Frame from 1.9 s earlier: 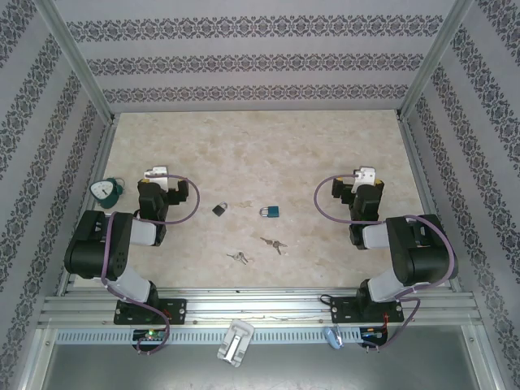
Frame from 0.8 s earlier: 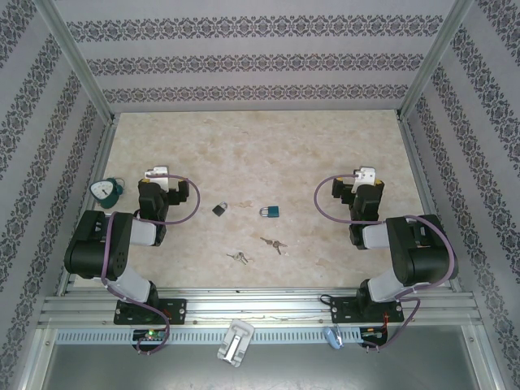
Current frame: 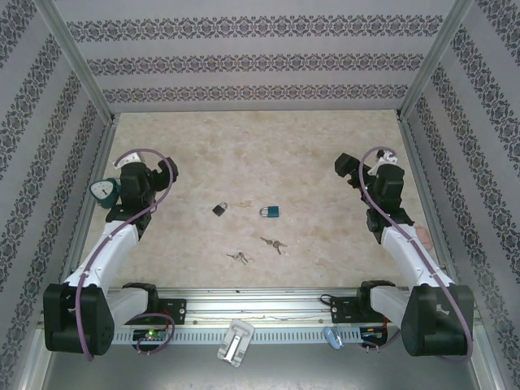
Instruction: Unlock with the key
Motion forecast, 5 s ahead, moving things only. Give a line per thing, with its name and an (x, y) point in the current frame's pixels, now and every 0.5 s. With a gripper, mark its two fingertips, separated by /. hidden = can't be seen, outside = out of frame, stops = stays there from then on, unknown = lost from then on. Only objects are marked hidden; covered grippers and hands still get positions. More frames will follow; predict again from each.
silver key bunch: (238, 258) (238, 258) (238, 258) (238, 258) (237, 259) (236, 261) (238, 252) (242, 215) (249, 189) (246, 179) (241, 177)
robot's left gripper: (142, 176)/(167, 162) (173, 197)/(191, 186) (179, 227)/(194, 215) (175, 238)/(190, 224) (175, 242)/(190, 227) (174, 247)/(190, 232) (175, 246)/(190, 231) (184, 228)/(198, 215) (199, 195)/(211, 187) (213, 179)/(223, 177) (231, 179)/(239, 182)
robot's right gripper: (343, 156)/(364, 168) (310, 177)/(317, 181) (258, 228)/(268, 226) (236, 252)/(247, 248) (234, 258)/(244, 255) (234, 258)/(240, 256) (239, 253)/(239, 253) (243, 215)/(244, 215) (249, 181)/(249, 181) (249, 172)/(249, 172) (243, 172)/(243, 172)

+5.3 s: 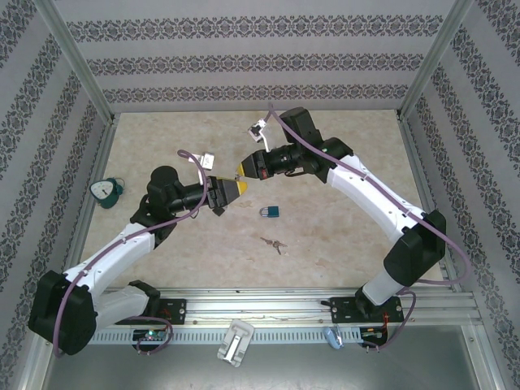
silver key bunch: (238, 176) (240, 178) (243, 180) (243, 179) (243, 177) (244, 178) (245, 178) (246, 178) (242, 179) (248, 194) (248, 197)
robot's left gripper: (239, 182)/(246, 186) (242, 181)/(246, 183) (240, 181)/(243, 183) (235, 182)/(243, 185) (243, 179)/(249, 181) (243, 181)/(246, 183) (243, 183)/(245, 184) (243, 184)/(243, 184) (240, 184)/(240, 184) (243, 197)/(243, 197) (245, 199)/(245, 199)
robot's right gripper: (239, 171)/(240, 171) (241, 174)/(241, 174) (242, 174)/(242, 174) (244, 172)/(245, 172) (243, 173)/(244, 173) (243, 172)/(243, 172) (245, 171)/(245, 171) (246, 170)/(246, 170) (254, 173)/(258, 173) (251, 181)/(255, 181) (246, 189)/(248, 188)

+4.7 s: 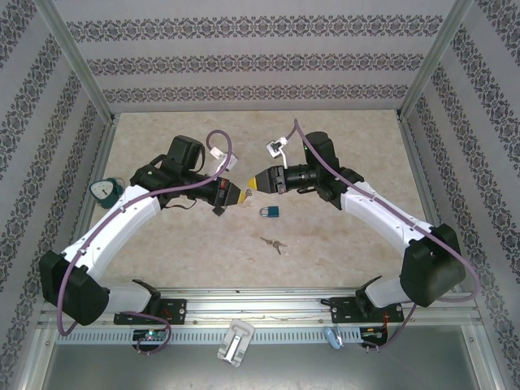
silver key bunch: (248, 193) (248, 199) (248, 199) (245, 192) (243, 184) (241, 180) (241, 176) (247, 189) (248, 193) (251, 191) (256, 183)
robot's left gripper: (244, 198)/(244, 198) (244, 199)/(244, 199) (244, 199)/(244, 199) (233, 194)/(238, 196) (234, 184)/(240, 184) (236, 181)/(239, 181) (237, 182)/(237, 182) (241, 187)/(241, 187) (242, 191)/(242, 191) (242, 192)/(242, 192) (221, 183)/(230, 182)
robot's right gripper: (248, 185)/(251, 184) (247, 191)/(249, 190) (248, 194)/(248, 194) (249, 188)/(250, 188) (245, 180)/(246, 180) (243, 176)/(243, 176) (243, 176)/(244, 176) (261, 172)/(266, 172) (247, 191)/(249, 189) (248, 192)/(248, 192) (256, 186)/(256, 186)

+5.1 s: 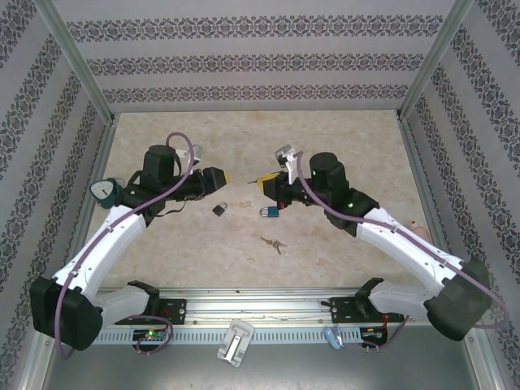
silver key bunch: (257, 182) (257, 179) (257, 175) (258, 171) (253, 176) (238, 176) (230, 178) (233, 177) stops
robot's left gripper: (221, 184)/(229, 180) (231, 180)/(235, 166) (249, 178)/(251, 165) (252, 171)/(252, 168) (250, 170)/(250, 170) (233, 162)/(233, 162) (227, 165)/(227, 165) (232, 161)/(232, 161) stops
robot's right gripper: (259, 183)/(259, 183) (260, 184)/(260, 184) (255, 178)/(256, 177) (252, 178)/(253, 178) (252, 181)/(254, 178) (269, 176)/(280, 170) (253, 170)/(259, 169) (244, 168)/(245, 168) (237, 175)/(238, 174) stops

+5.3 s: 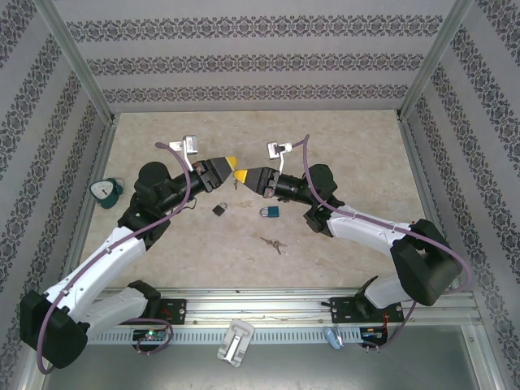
silver key bunch: (236, 177) (243, 176) (260, 183) (273, 192) (278, 197) (278, 197) (278, 198) (279, 198) (279, 199) (271, 201) (260, 204)
black padlock: (219, 210) (219, 210) (219, 210) (219, 210) (220, 210) (221, 210) (222, 210) (224, 210) hidden hidden (220, 192)
robot's left gripper: (230, 160)/(235, 160) (230, 163)/(235, 162) (213, 174)/(233, 169) (217, 193)/(239, 190) (215, 199)/(236, 200) (214, 209)/(232, 210) (218, 212)/(233, 213) (222, 211)/(229, 212) (220, 213)/(226, 213) (213, 198)/(219, 195) (216, 193)/(220, 188)
robot's right gripper: (236, 173)/(236, 173) (238, 173)/(238, 173) (264, 180)/(264, 180) (279, 193)/(279, 193) (280, 197)/(280, 197) (280, 197)/(280, 197) (280, 198)/(280, 198) (282, 199)/(282, 199) (282, 199)/(283, 199) (275, 203)/(275, 203) (262, 205)/(262, 205)

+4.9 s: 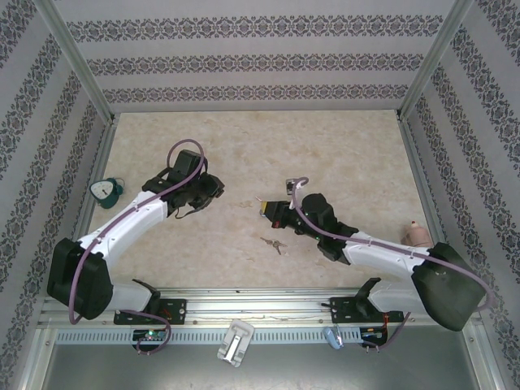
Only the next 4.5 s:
silver key bunch: (261, 204) (251, 203) (242, 203) (234, 208) (229, 208) (229, 207) (229, 205) (229, 202) stops
robot's right gripper: (263, 204)/(263, 204) (252, 204)/(252, 204) (244, 205)/(244, 205) (236, 211)/(236, 212) (232, 210)/(232, 210) (232, 208)/(233, 208) (232, 207)/(232, 207) (231, 204)/(231, 204) stops

